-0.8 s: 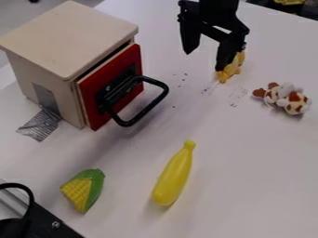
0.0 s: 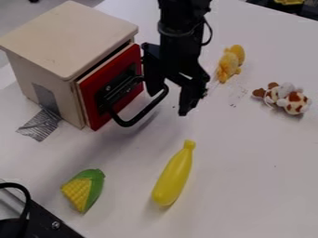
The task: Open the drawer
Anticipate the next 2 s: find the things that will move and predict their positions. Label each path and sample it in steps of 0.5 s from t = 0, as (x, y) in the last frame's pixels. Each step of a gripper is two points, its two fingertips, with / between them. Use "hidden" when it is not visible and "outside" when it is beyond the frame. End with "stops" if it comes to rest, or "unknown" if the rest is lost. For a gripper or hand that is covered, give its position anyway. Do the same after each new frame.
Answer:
wooden drawer with red front: (91, 79) (91, 79) (101, 82) (113, 86) (126, 91)
black robot gripper: (152, 96)/(182, 115) (134, 114)/(161, 136) (143, 123)/(165, 141) (158, 130)/(175, 142) (174, 136)/(186, 142)

